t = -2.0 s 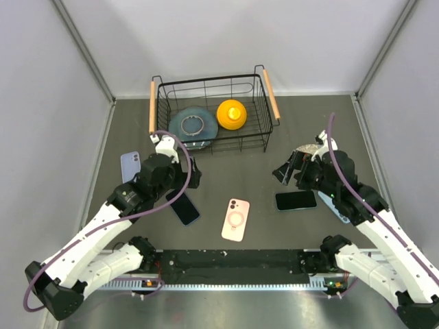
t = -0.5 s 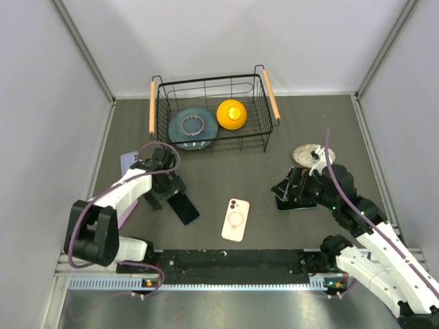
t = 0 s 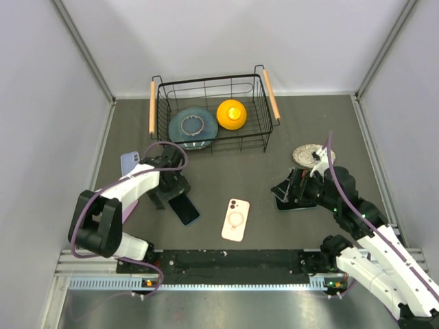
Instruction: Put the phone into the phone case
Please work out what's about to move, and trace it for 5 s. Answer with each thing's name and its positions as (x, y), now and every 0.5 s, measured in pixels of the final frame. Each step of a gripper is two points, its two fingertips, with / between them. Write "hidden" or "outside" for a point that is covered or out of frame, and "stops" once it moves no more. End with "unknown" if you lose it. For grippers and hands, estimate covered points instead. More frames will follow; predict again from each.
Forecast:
black-screen phone with blue edge: (183, 207) (183, 207) (182, 210) (189, 215) (195, 216) (195, 216) stops
robot's left gripper: (165, 207)/(184, 195) (166, 207)/(185, 195) (168, 207)/(184, 198) (178, 209)/(194, 201) (184, 210)/(199, 203) (186, 210)/(200, 203) (187, 210)/(204, 202) (172, 197)/(189, 188) (134, 186)/(149, 174) (124, 185)/(131, 177) (124, 183)/(130, 176)
robot's right gripper: (272, 188)/(290, 189) (270, 194)/(287, 194) (265, 198)/(281, 199) (231, 209)/(245, 208) (207, 213)/(214, 212) (201, 219)/(206, 219) (202, 218)/(202, 218) (204, 219)/(204, 219) stops

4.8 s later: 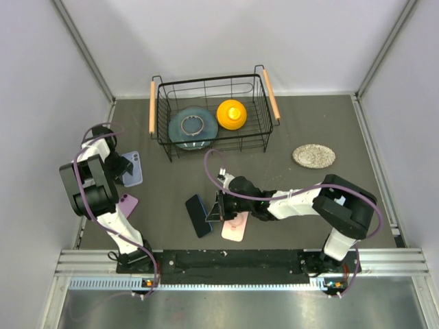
black-screen phone with blue edge: (199, 216) (199, 216) (200, 215) (202, 215) (205, 214) (208, 212) (213, 208) (209, 206) (203, 205) (197, 204) (196, 206)
lavender phone case: (132, 169) (133, 167) (133, 167) (140, 172) (147, 177) (163, 187) (180, 197) (187, 203) (191, 206) (195, 209) (196, 210)
robot's left gripper: (123, 183)/(131, 175) (126, 181)/(131, 177) (117, 176)/(124, 170) (124, 177)/(128, 173) (133, 182)/(133, 182) (161, 204)/(161, 204) (172, 208)/(172, 208) (187, 219)/(187, 219) (174, 203)/(188, 197) (174, 204)/(174, 204) (179, 211)/(179, 211)
robot's right gripper: (207, 219)/(207, 219) (207, 219)/(207, 219) (208, 219)/(208, 219) (209, 219)/(209, 219) (212, 219)/(212, 219) (217, 219)/(217, 219) (221, 214)/(221, 214) (223, 209)/(223, 209) (220, 213)/(220, 213) (204, 208)/(204, 208) (203, 213)/(203, 213)

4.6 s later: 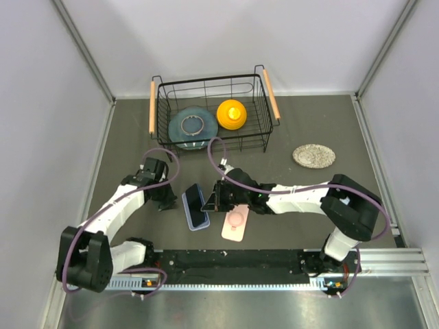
robot's left gripper: (177, 206)/(177, 206) (180, 213)/(180, 213) (183, 212)/(183, 212) (178, 213)/(183, 210) (183, 213)/(187, 211) (183, 214)/(189, 210) (182, 213)/(188, 209) (187, 211)/(193, 208) (193, 213)/(197, 210) stops
robot's right gripper: (203, 209)/(203, 209) (203, 213)/(203, 213) (201, 213)/(201, 213) (203, 211)/(203, 211) (203, 211)/(203, 211) (205, 212)/(208, 213) (203, 213)/(213, 212) (196, 213)/(207, 212) (200, 206)/(209, 208) stops

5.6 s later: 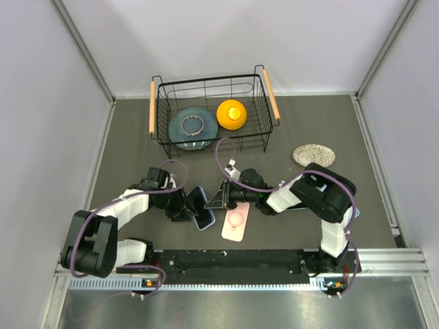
black-screen phone with blue edge: (201, 208) (201, 208) (201, 209) (201, 211) (200, 212) (200, 214) (200, 215) (209, 200) (211, 193) (210, 195) (210, 199)
lavender phone case: (201, 208) (201, 208) (201, 209) (201, 211) (200, 212) (200, 214) (200, 215) (209, 200) (211, 193) (210, 195) (210, 199)
robot's left gripper: (191, 219)/(198, 214) (191, 220)/(198, 215) (190, 220)/(199, 214) (189, 220)/(197, 214) (189, 219)/(197, 214) (189, 219)/(196, 214) (189, 219)/(198, 214) (192, 199)/(201, 196) (203, 198)/(207, 197) (206, 198)/(207, 198) (209, 202)/(209, 202)
robot's right gripper: (205, 207)/(205, 207) (205, 207)/(205, 207) (205, 209)/(206, 209) (204, 210)/(206, 210) (204, 212)/(206, 213) (206, 215)/(206, 215) (206, 216)/(206, 216) (214, 202)/(214, 202) (221, 196)/(221, 196) (217, 199)/(217, 199) (215, 195)/(221, 192)

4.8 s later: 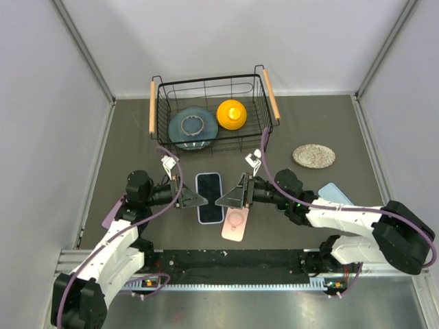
black-screen phone with blue edge: (210, 198) (210, 200) (211, 201) (212, 198) (213, 200) (207, 194) (208, 193) (209, 194) (205, 204) (203, 207) (201, 206)
lavender phone case: (210, 198) (210, 200) (211, 201) (212, 198) (213, 200) (207, 194) (208, 193) (209, 194) (204, 204) (202, 207) (201, 206)
robot's left gripper: (208, 201)/(208, 201) (209, 202)/(209, 202) (208, 203)/(209, 203) (209, 200)/(209, 200) (210, 203)/(211, 203) (205, 197)/(206, 196) (206, 195)/(206, 195) (205, 197)/(206, 196) (203, 204)/(204, 204) (199, 211)/(201, 211) (198, 209)/(199, 208)
robot's right gripper: (216, 201)/(219, 200) (219, 181)/(230, 176) (213, 183)/(221, 179) (217, 179)/(217, 179) (220, 184)/(223, 182) (220, 197)/(225, 195) (216, 201)/(217, 205) (217, 205)/(217, 205) (221, 200)/(226, 200) (233, 196)/(246, 190) (242, 199)/(256, 194)

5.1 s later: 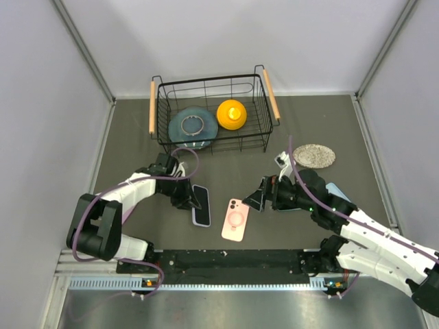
robot's left gripper: (197, 209)/(199, 208) (184, 209)/(192, 206) (185, 194)/(185, 194) (193, 201)/(193, 201) (189, 199)/(202, 196) (209, 197)/(230, 200) (228, 211)/(249, 221) (228, 212)/(246, 220) (228, 213)/(245, 217) (225, 214)/(239, 213) (224, 211)/(226, 211)
robot's right gripper: (243, 200)/(258, 194) (246, 200)/(261, 195) (247, 197)/(264, 195) (246, 196)/(264, 195) (248, 196)/(268, 196) (261, 194)/(280, 194) (276, 197)/(295, 200) (277, 199)/(296, 201) (275, 200)/(293, 203) (257, 213)/(272, 215) (246, 220)/(260, 223)

